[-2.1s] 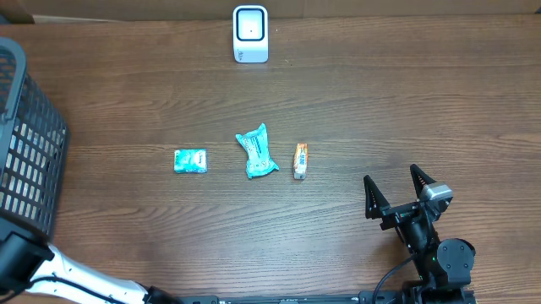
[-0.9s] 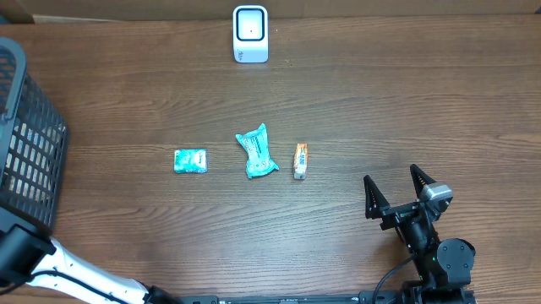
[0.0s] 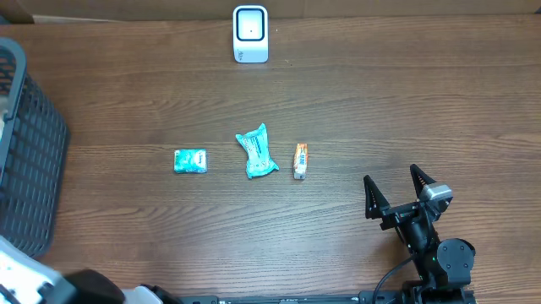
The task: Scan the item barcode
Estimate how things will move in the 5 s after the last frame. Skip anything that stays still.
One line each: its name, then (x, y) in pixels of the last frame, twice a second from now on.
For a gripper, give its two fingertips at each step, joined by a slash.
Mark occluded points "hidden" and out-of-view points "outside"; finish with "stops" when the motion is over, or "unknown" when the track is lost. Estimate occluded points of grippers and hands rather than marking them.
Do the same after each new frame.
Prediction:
robot's left gripper: outside (16, 65)/(17, 65) (166, 93)/(166, 93) (115, 69)/(165, 58) outside outside outside outside outside outside outside

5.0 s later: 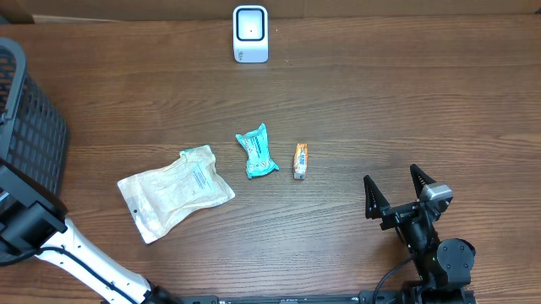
jar with green lid: hidden hidden hidden hidden hidden (161, 58) (198, 92) (203, 101) (204, 113) (204, 117) (203, 119)
robot's left gripper: outside outside outside outside (55, 22)/(78, 6) (134, 53)/(158, 44) (184, 84)/(206, 79) (188, 94)/(210, 92) (188, 101)/(209, 99) (189, 107)/(211, 104) (188, 111)/(214, 107)

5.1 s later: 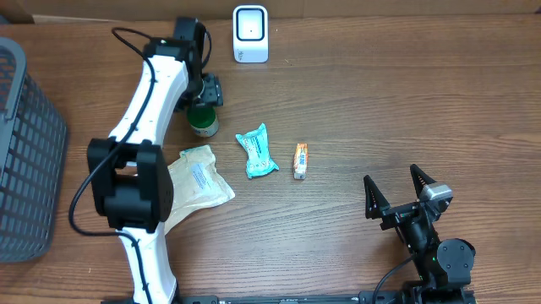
robot's left gripper: (185, 106)/(214, 101) (99, 71)/(147, 59) (78, 91)/(123, 70) stops

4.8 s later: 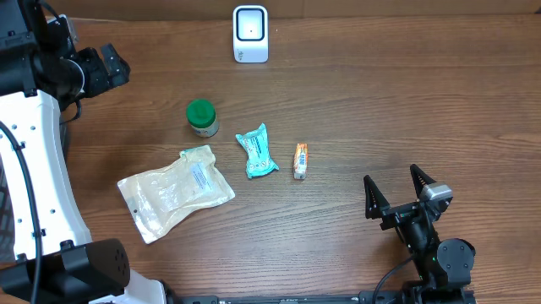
small orange packet: (300, 161) (300, 161) (300, 161) (300, 161) (300, 161) (300, 161) (300, 161) (300, 161) (300, 161) (287, 160) (287, 160)
robot's right gripper: (367, 180)/(409, 169) (359, 185)/(399, 170) (350, 195)/(384, 177) (350, 193)/(383, 188) (348, 182)/(377, 182) (343, 167)/(376, 170) (321, 160)/(356, 161) (299, 153)/(323, 153) (297, 158)/(318, 159) (287, 164)/(298, 164) (290, 165)/(301, 166)

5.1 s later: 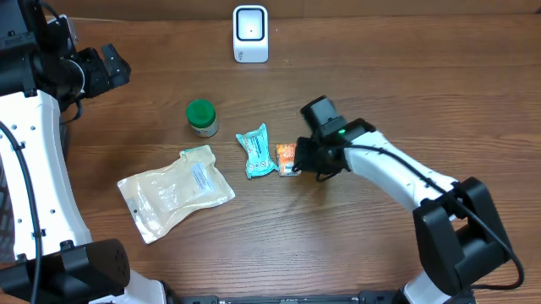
small orange packet: (287, 160) (287, 160) (288, 160) (290, 158) (290, 135) (287, 122) (287, 118) (286, 120) (290, 121) (300, 119) (310, 117)
robot's right gripper: (297, 162)/(308, 164) (293, 162)/(301, 163) (293, 164)/(300, 166) (297, 170)/(297, 170) (298, 147)/(298, 147) (296, 136)/(296, 136) (297, 135)/(297, 135) (298, 137)/(298, 137) (296, 142)/(296, 142) (288, 157)/(288, 157) (314, 150)/(314, 150)

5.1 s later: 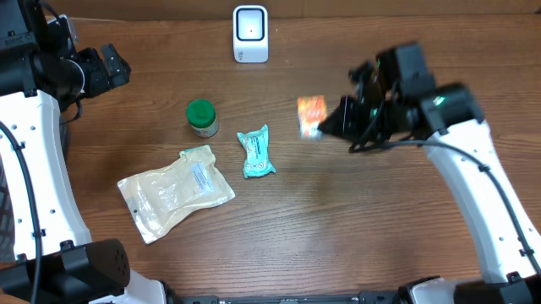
small orange packet: (312, 117) (302, 38) hidden hidden hidden hidden (279, 33) (364, 103) (391, 133) (404, 135) (420, 142)
robot's right gripper: (321, 131)/(321, 131) (324, 59)/(324, 59) (296, 6)/(296, 5) (263, 11)/(263, 11) (267, 24)/(267, 24) (264, 39)/(264, 39) (319, 37)/(319, 37) (393, 119)/(393, 119) (397, 142)/(397, 142) (418, 139)/(418, 139) (414, 144)/(428, 156)

